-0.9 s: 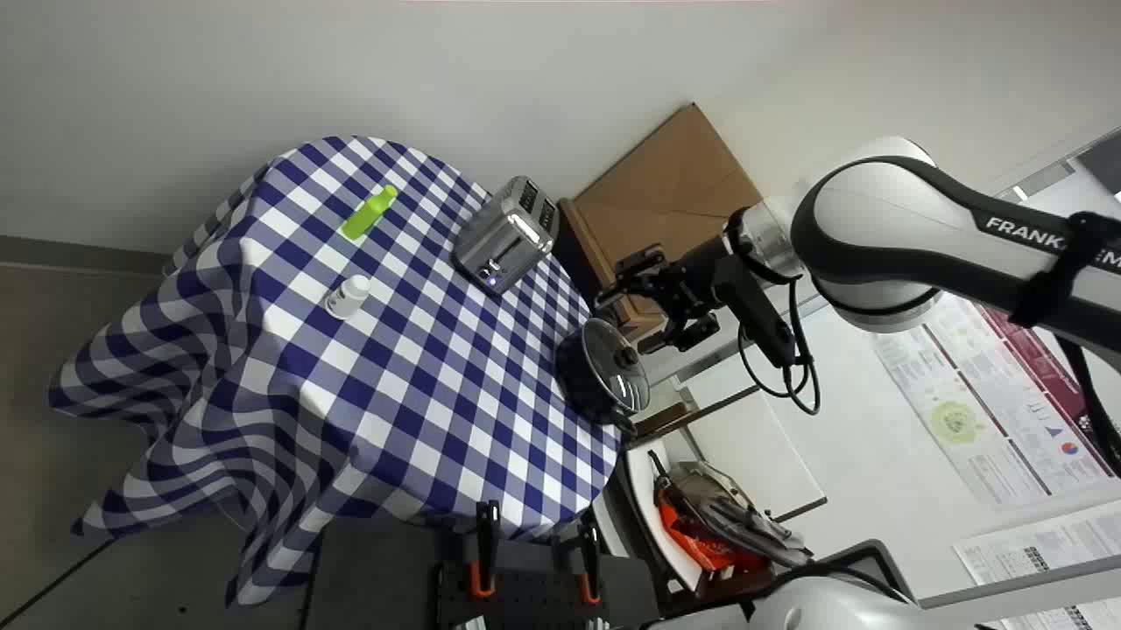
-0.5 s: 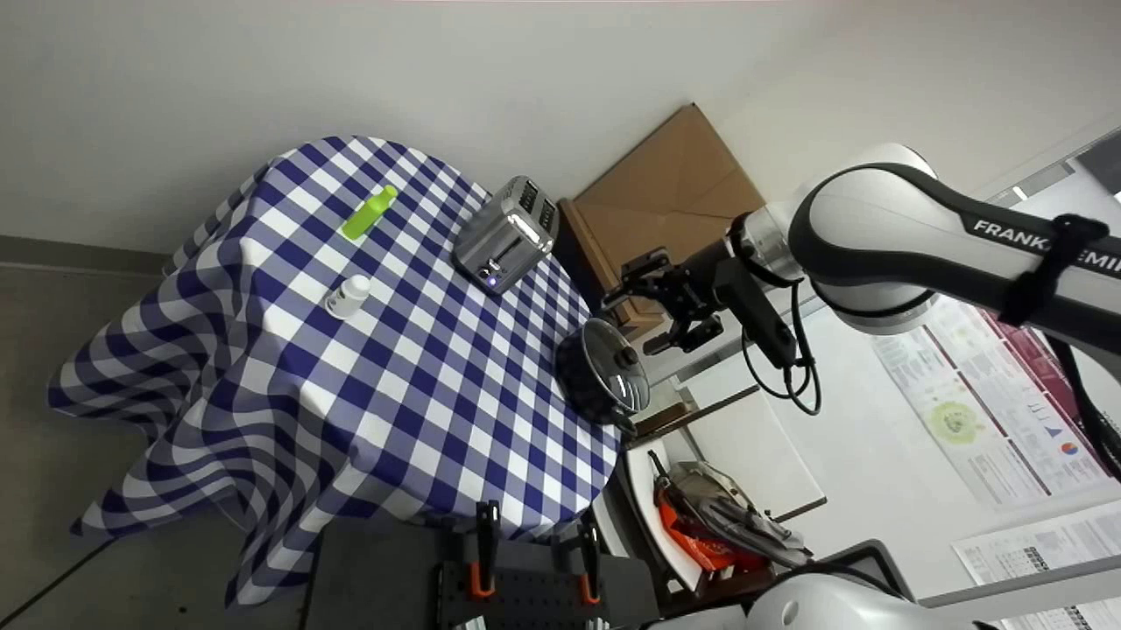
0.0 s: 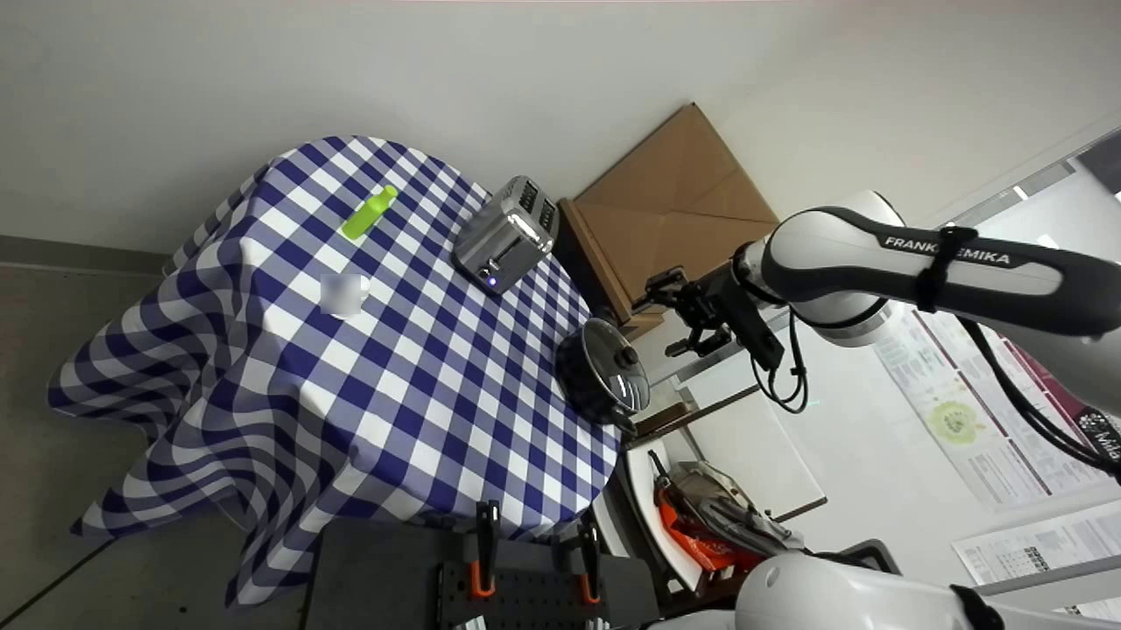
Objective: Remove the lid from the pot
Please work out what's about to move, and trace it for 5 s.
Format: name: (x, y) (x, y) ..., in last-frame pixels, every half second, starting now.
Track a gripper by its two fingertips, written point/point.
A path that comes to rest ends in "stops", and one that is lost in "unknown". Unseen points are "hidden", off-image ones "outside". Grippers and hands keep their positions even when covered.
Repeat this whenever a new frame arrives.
glass pot lid with black knob: (615, 366) (615, 366) (615, 366) (615, 366) (615, 366) (615, 366) (619, 359) (626, 347) (633, 336) (617, 315) (548, 323)
gripper: (666, 350)/(634, 312) (664, 339)/(642, 301) (655, 347)/(639, 311) (656, 356)/(640, 322) (650, 365)/(634, 332) (643, 366)/(625, 333) (635, 364)/(621, 339) (633, 362)/(624, 346) (644, 348)/(634, 331) (649, 314)/(637, 296) (574, 318)/(557, 300)

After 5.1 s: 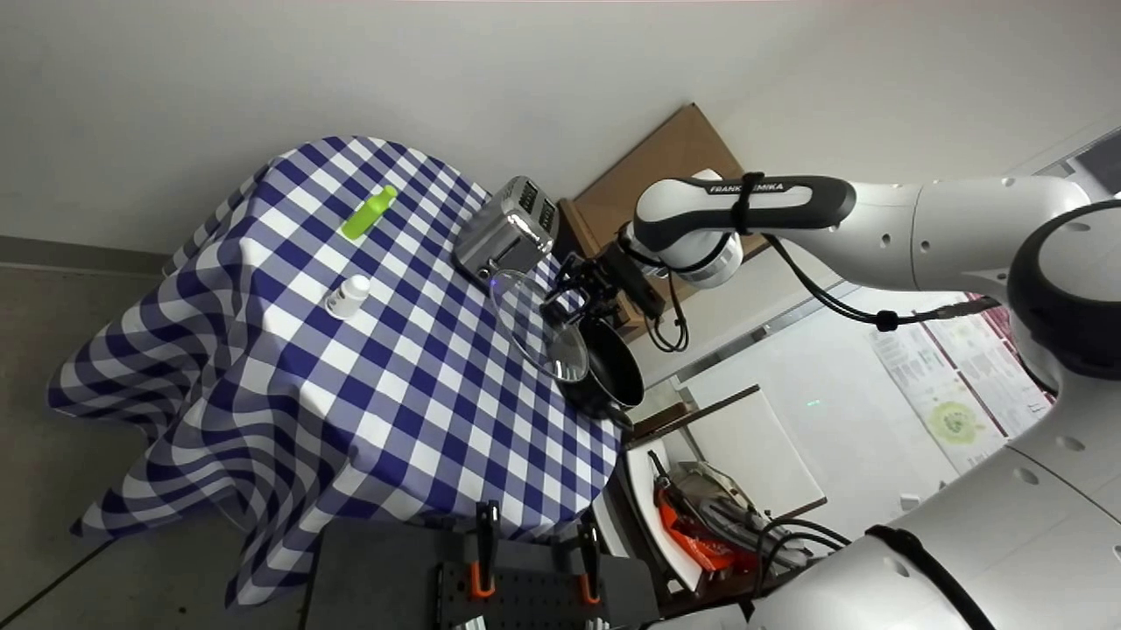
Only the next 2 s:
glass pot lid with black knob: (538, 326) (502, 352) (478, 359) stops
gripper: (567, 320)/(550, 303) (528, 345)/(511, 331) (504, 353)/(486, 339) (513, 362)/(481, 336) (566, 349)/(533, 320)

